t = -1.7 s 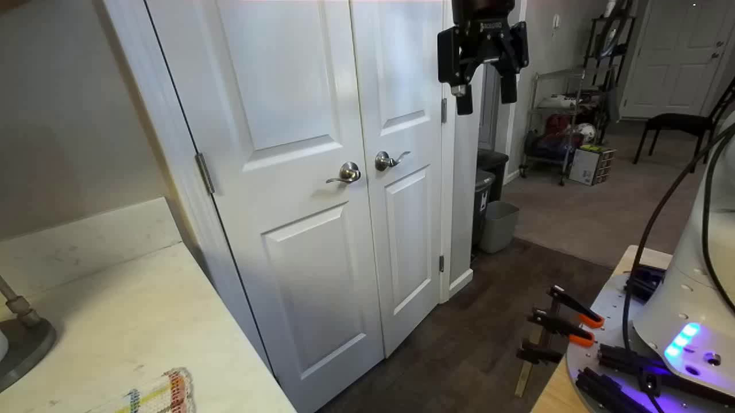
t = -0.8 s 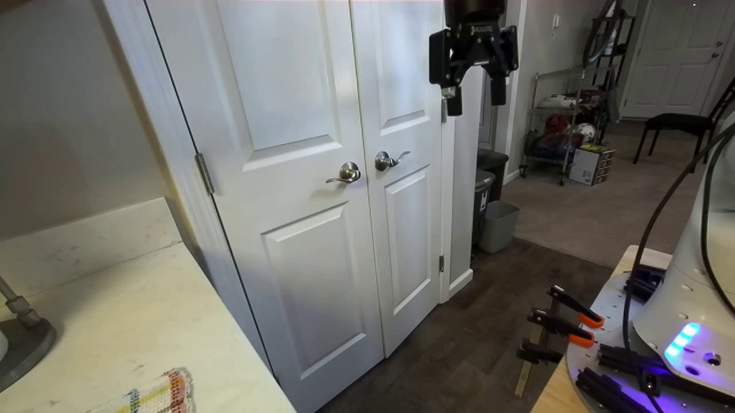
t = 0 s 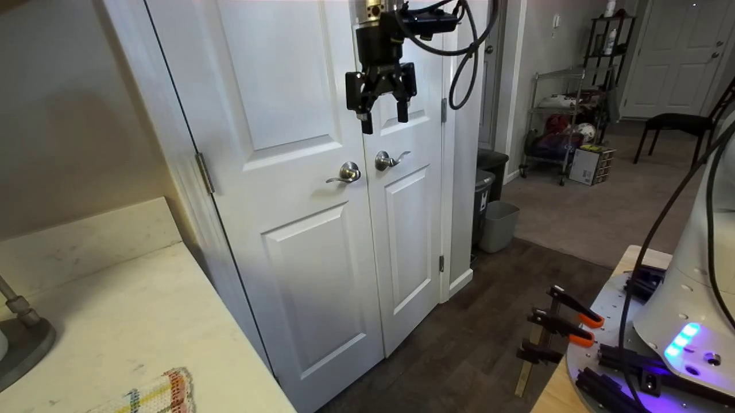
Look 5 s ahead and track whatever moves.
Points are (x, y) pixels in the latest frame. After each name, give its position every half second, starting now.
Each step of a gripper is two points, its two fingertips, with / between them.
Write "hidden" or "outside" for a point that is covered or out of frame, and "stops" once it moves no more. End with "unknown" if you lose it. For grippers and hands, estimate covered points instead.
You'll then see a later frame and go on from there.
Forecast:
gripper: (403, 122)/(370, 133) (381, 135)/(350, 145) (382, 152)/(353, 161) (381, 151)/(352, 161) (376, 152)/(348, 160) (366, 157)/(338, 165) (370, 157)/(340, 164) (369, 161)/(338, 167) (370, 163)/(340, 168) (362, 162)/(333, 166) (357, 177)/(330, 181)

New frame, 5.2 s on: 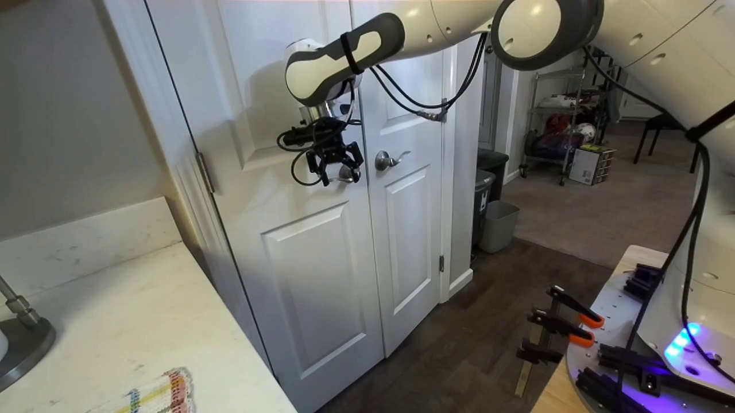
gripper: (356, 181)/(329, 184) (355, 181)/(328, 183) (351, 172)/(325, 171) (354, 165)/(327, 163) (358, 160)/(330, 161) (359, 161)/(331, 163) (358, 164)/(330, 165) (352, 171)/(325, 167) (352, 185)/(327, 177) stops

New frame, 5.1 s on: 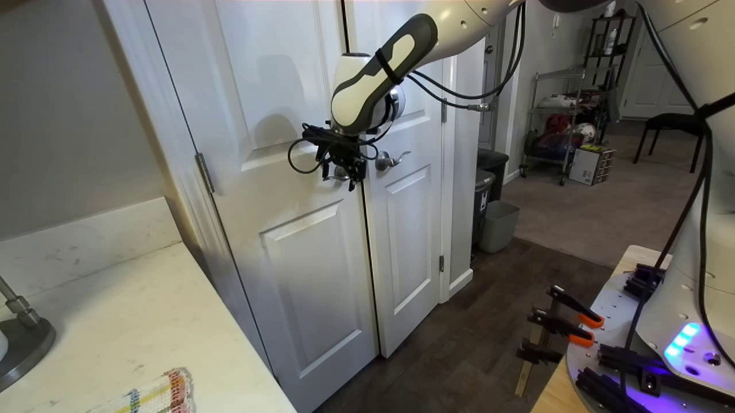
gripper: (351, 190)/(327, 178) (351, 191)/(329, 178) (352, 192)/(331, 179) (353, 193)/(333, 181) (365, 195)/(343, 186) (364, 195)/(342, 185) (365, 196)/(342, 186) (342, 166)/(315, 152) (341, 161)/(313, 146) (355, 163)/(327, 148) (407, 154)/(379, 140)

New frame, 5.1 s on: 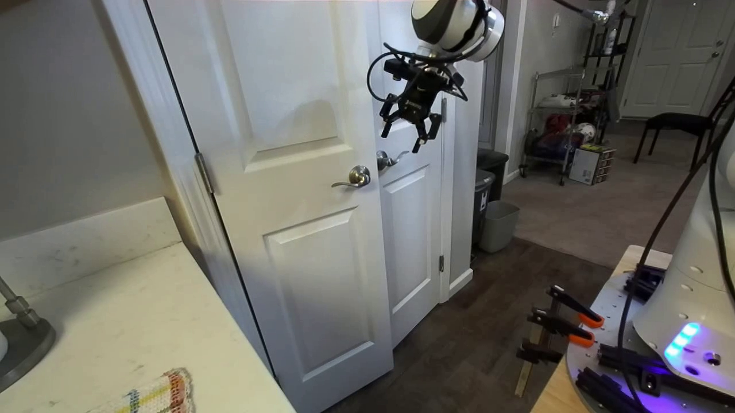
gripper: (414, 153)/(386, 139) (414, 152)/(392, 137) (415, 148)/(400, 133) (397, 144)/(389, 128) (375, 141)/(371, 125) (372, 147)/(364, 133) (377, 149)/(368, 135) (374, 149)/(367, 135) (363, 149)/(364, 135) (358, 143)/(366, 129) (358, 140)/(368, 125)

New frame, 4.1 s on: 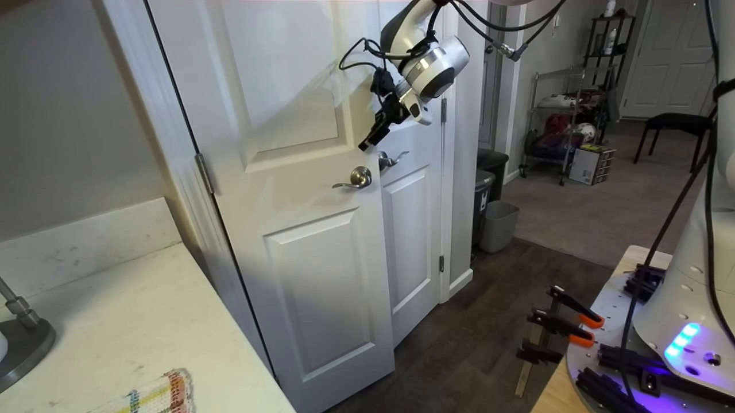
gripper: (360, 148)/(364, 135) (358, 141)/(367, 127) (359, 140)/(369, 125) (359, 138)/(371, 123) (359, 139)/(371, 124) (366, 142)/(378, 126) (370, 144)/(382, 126) (370, 144)/(382, 126) (369, 145)/(382, 127) (383, 112)/(401, 102) (432, 79)/(454, 72)

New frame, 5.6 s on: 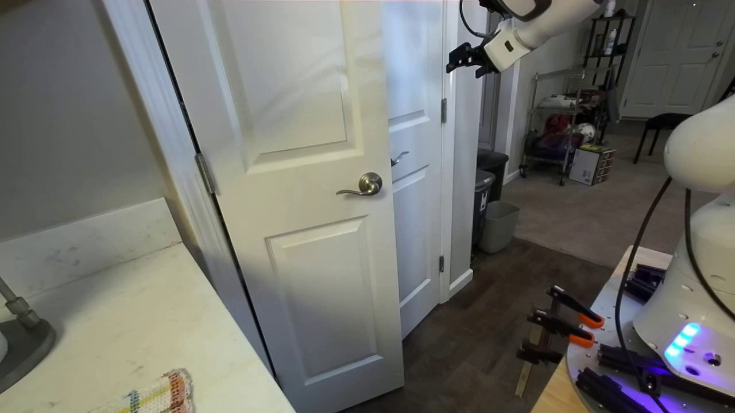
gripper: (448, 69)/(474, 74) (413, 73)/(439, 85) (397, 78)/(421, 94) (411, 80)/(434, 95) (409, 81)/(432, 97) (410, 81)/(432, 97) (394, 80)/(415, 100) (382, 78)/(400, 100) (375, 79)/(391, 102) (375, 84)/(390, 106) (378, 96)/(394, 112)

